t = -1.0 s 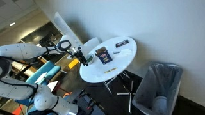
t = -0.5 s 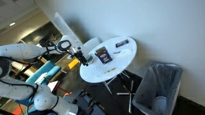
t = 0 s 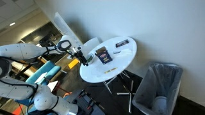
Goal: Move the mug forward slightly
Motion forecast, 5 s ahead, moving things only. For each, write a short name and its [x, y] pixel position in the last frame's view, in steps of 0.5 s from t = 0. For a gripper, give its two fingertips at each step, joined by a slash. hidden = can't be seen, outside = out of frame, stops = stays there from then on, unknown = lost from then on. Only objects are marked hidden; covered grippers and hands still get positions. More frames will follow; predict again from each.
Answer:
green and white mug: [89, 59] [89, 59] [89, 59] [89, 59] [89, 59] [89, 59] [89, 59] [87, 60] [84, 62] [83, 65] [83, 67]
gripper: [88, 66]/[85, 65] [90, 63]/[88, 61] [90, 59]/[87, 57] [92, 59]/[88, 57] [93, 59]/[88, 58] [93, 60]/[91, 59] [92, 59]/[92, 59] [91, 61]/[90, 61] [88, 62]/[87, 62] [86, 66]/[85, 66] [86, 68]/[86, 68]

